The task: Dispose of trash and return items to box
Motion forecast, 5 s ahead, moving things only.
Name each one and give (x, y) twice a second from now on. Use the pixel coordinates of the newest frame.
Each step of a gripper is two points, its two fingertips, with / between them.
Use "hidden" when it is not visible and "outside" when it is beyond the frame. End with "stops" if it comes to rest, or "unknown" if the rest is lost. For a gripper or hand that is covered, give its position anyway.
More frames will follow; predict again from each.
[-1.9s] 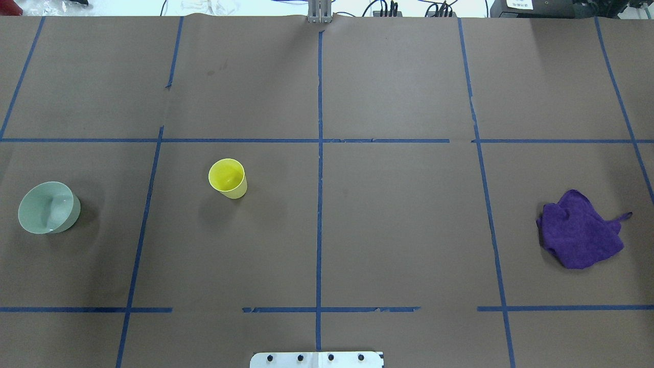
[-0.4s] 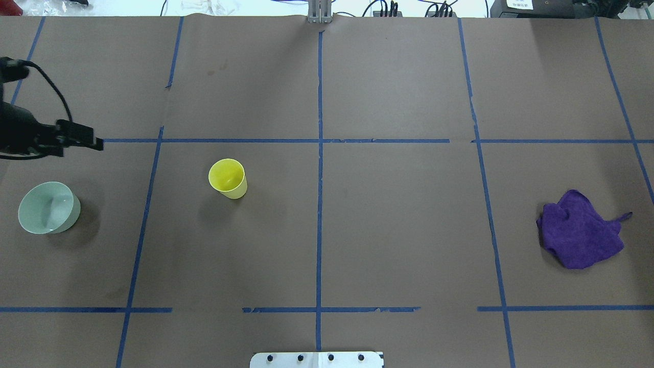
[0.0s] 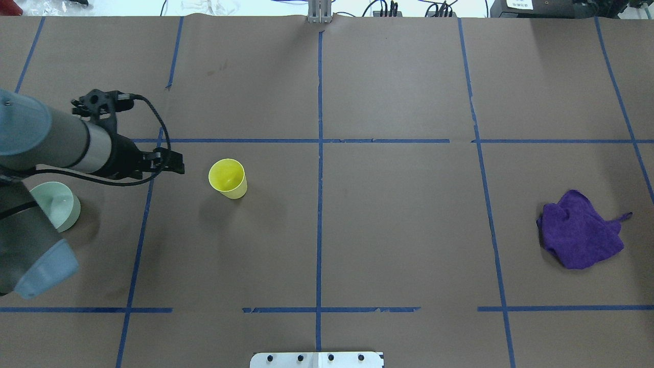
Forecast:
yellow cup: (228, 178) (228, 178) (228, 178) (229, 177) (225, 171) (190, 130) (173, 109) hidden hidden hidden hidden
purple cloth: (580, 230) (580, 230) (580, 230) (580, 230) (580, 230) (580, 230) (580, 230) (580, 230) (580, 230) (577, 219) (574, 209)
left gripper: (184, 171)/(182, 159) (228, 172)/(226, 163) (232, 173)/(230, 165) (229, 172)/(227, 165) (220, 164)/(219, 159) (181, 123)/(181, 117) (161, 102)/(161, 96) outside outside outside outside
right gripper: outside outside outside outside outside (618, 153)/(617, 146) (606, 168)/(606, 160) (583, 197)/(583, 186) (560, 225)/(561, 212) (574, 211)/(575, 202) (588, 198)/(588, 191)

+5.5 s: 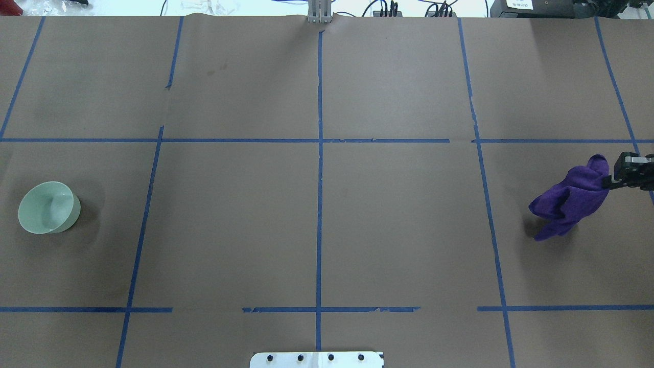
purple cloth: (570, 198) (600, 182) (629, 167) (648, 172) hidden hidden hidden hidden hidden hidden hidden
left gripper: outside outside outside outside outside outside outside outside (27, 163)/(28, 156) (31, 183)/(32, 177) (38, 204)/(40, 197)

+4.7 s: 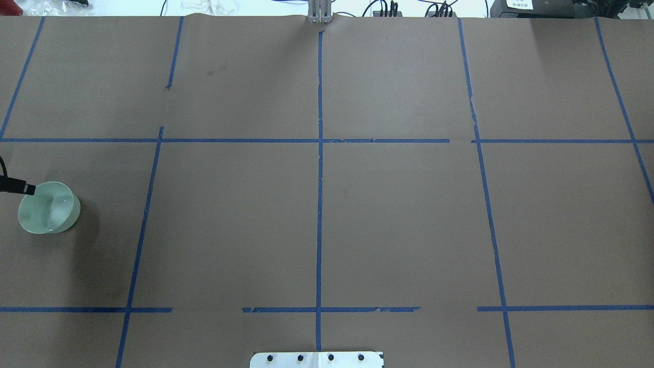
left gripper: (34, 193)/(35, 187) (40, 210)/(42, 203) (36, 211)/(38, 204) (31, 210)/(33, 204) outside outside outside outside outside outside outside

